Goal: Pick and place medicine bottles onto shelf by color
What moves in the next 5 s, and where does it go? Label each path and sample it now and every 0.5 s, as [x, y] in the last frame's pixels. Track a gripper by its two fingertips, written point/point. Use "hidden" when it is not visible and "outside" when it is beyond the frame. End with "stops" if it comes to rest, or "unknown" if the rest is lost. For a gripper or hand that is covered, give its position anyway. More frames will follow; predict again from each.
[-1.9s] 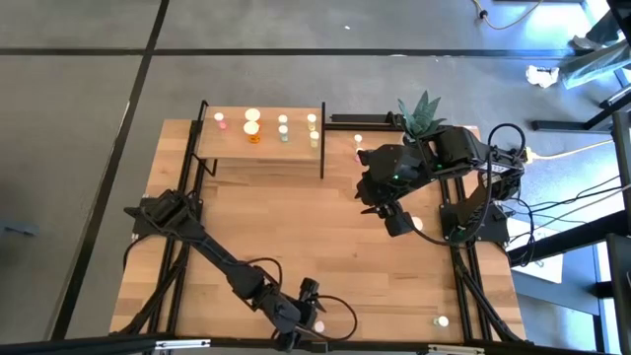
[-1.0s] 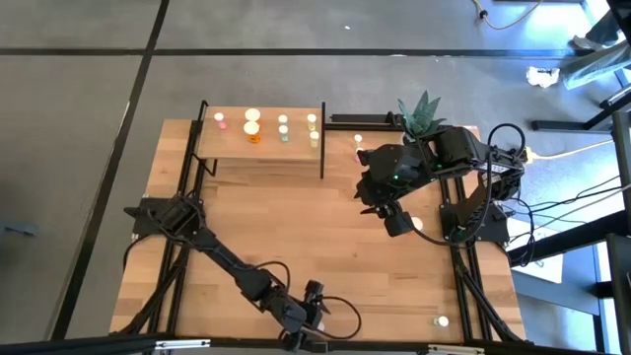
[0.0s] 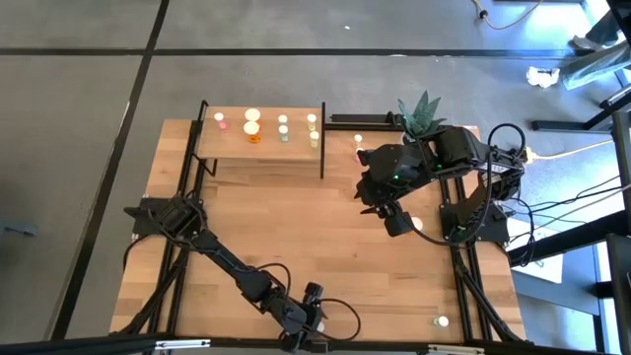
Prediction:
pink bottle with white cap: [318, 325] [319, 325] [319, 325] [314, 312] [301, 282] [288, 252] [254, 203] [237, 154] hidden hidden hidden
robot's left gripper: [326, 319]/[320, 334] [325, 322]/[321, 332] [324, 323]/[321, 331] [322, 316]/[319, 324] [316, 282]/[317, 291] [294, 246]/[296, 254] [259, 196]/[264, 203] [236, 150]/[243, 153] [212, 133]/[220, 134] [211, 136]/[219, 137] [215, 132]/[223, 132]
robot's right gripper: [361, 213]/[356, 199] [364, 222]/[357, 208] [365, 225]/[358, 211] [365, 225]/[358, 211] [363, 225]/[354, 211] [353, 224]/[345, 210] [320, 191]/[319, 176] [316, 159]/[317, 145] [318, 144]/[321, 131] [319, 137]/[322, 124] [319, 137]/[322, 124]

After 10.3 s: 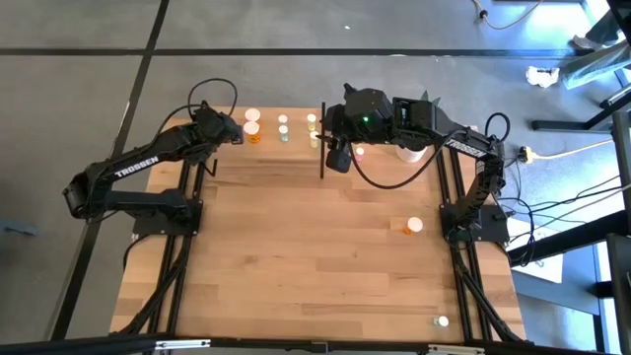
robot's left gripper: [212, 128]/[224, 127] [210, 130]/[222, 129] [207, 134]/[220, 133] [210, 135]/[222, 135] [213, 135]/[225, 135] [211, 137]/[223, 137] [216, 137]/[228, 137] [211, 139]/[223, 139] [212, 147]/[223, 151] [229, 181]/[232, 192] [231, 191]/[234, 202]

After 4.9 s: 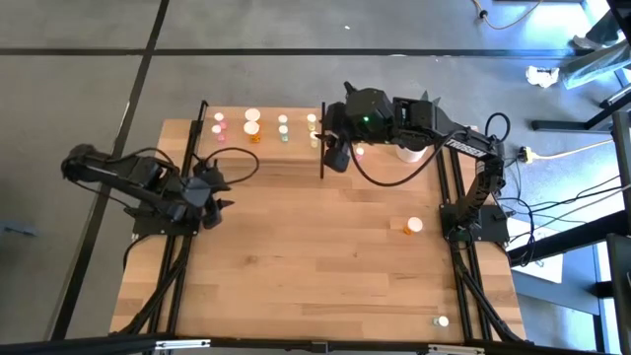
robot's right gripper: [316, 135]/[320, 122] [349, 153]/[355, 144] [363, 162]/[370, 156] [356, 160]/[361, 153] [353, 154]/[363, 145] [354, 155]/[364, 146] [355, 159]/[365, 149] [358, 156]/[363, 151] [362, 169]/[366, 165] [340, 199]/[342, 193] [308, 215]/[309, 208]

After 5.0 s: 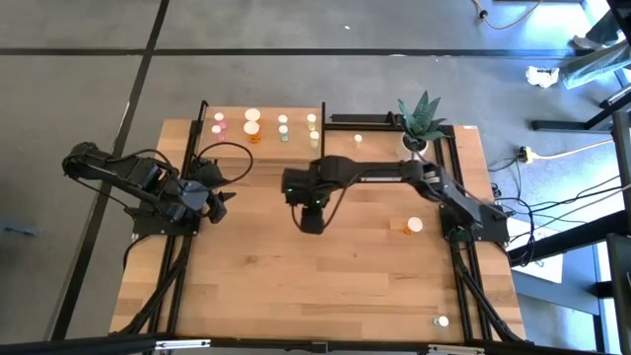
robot's left gripper: [230, 183]/[236, 194] [230, 184]/[236, 195] [230, 184]/[236, 195] [230, 184]/[236, 195] [230, 184]/[236, 195] [230, 184]/[236, 195] [245, 193]/[248, 206] [274, 211]/[275, 225] [292, 222]/[292, 235] [304, 210]/[306, 221] [304, 208]/[306, 219]
robot's right gripper: [308, 215]/[309, 208] [307, 217]/[308, 210] [305, 217]/[305, 209] [305, 216]/[305, 209] [305, 217]/[305, 208] [306, 215]/[306, 206] [305, 208]/[306, 198] [311, 213]/[310, 201] [326, 217]/[324, 205] [338, 214]/[335, 202] [338, 214]/[335, 201]

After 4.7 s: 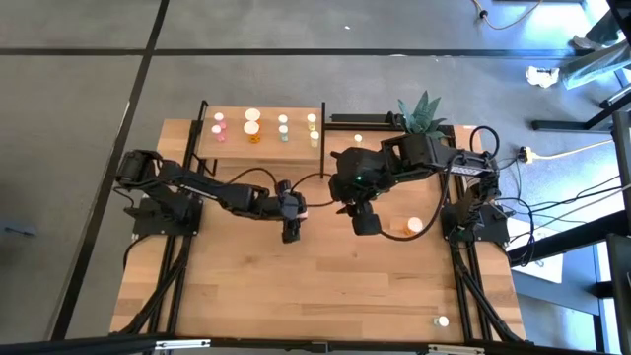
pink bottle with white cap: [304, 214] [304, 214] [304, 214] [306, 216] [306, 216] [304, 215] [294, 209] [259, 184] [239, 164] [224, 146] hidden
robot's left gripper: [304, 207]/[306, 219] [304, 208]/[306, 219] [302, 212]/[304, 223] [305, 211]/[307, 223] [305, 211]/[307, 223] [306, 214]/[307, 220] [299, 210]/[300, 215] [262, 181]/[265, 185] [227, 153]/[232, 155] [211, 146]/[216, 147] [213, 147]/[219, 148]
robot's right gripper: [338, 214]/[335, 201] [338, 214]/[335, 201] [338, 214]/[335, 201] [338, 213]/[335, 201] [337, 211]/[334, 199] [336, 211]/[334, 199] [337, 211]/[334, 199] [332, 206]/[330, 193] [318, 184]/[318, 171] [317, 174]/[318, 161] [315, 174]/[316, 160]

